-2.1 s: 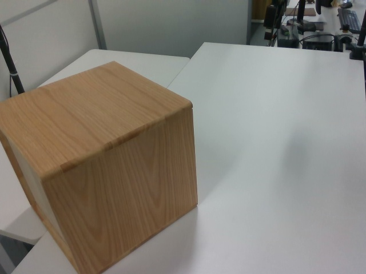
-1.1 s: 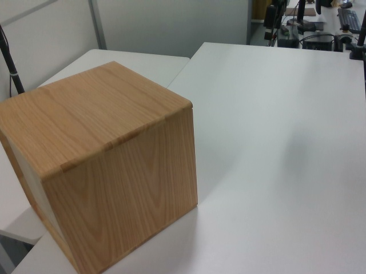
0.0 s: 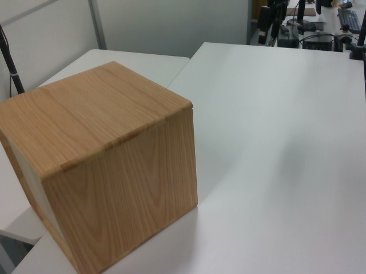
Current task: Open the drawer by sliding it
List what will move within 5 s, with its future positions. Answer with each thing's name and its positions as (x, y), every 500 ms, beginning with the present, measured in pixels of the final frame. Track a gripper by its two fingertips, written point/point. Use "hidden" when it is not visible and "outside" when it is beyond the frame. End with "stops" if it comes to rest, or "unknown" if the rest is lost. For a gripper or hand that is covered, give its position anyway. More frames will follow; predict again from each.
gripper: (273, 37)/(261, 44) (235, 59)/(223, 58) (196, 80)/(188, 77) (181, 88)/(172, 84) (175, 89)/(166, 85) (174, 96)/(165, 93) (168, 97)/(162, 95) (165, 101)/(157, 98) (160, 101)/(160, 101) (165, 94)/(165, 94) (169, 91)/(165, 90)

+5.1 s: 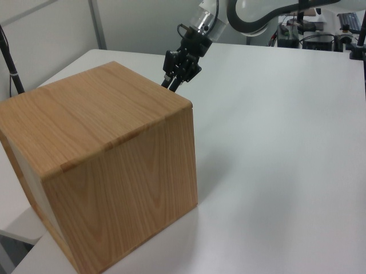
wooden drawer: hidden hidden hidden hidden (131, 121) (136, 119) (146, 113) (161, 106) (175, 98) (189, 91) (199, 88)
gripper: (170, 91)/(164, 89) (174, 92)/(160, 87) (173, 98)/(159, 93) (170, 107)/(160, 104) (166, 105)/(163, 104) (167, 100)/(164, 99) (176, 95)/(173, 94) (189, 89)/(187, 89) (204, 83)/(202, 83) (215, 77)/(213, 77) (225, 71)/(223, 71)

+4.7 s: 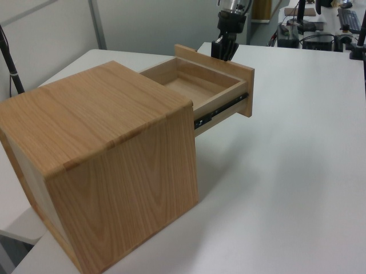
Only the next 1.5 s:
wooden drawer: (194, 89) (202, 87) stops
gripper: (219, 74)/(218, 74) (228, 65)/(225, 66) (243, 44)/(231, 47) (277, 22)/(264, 32)

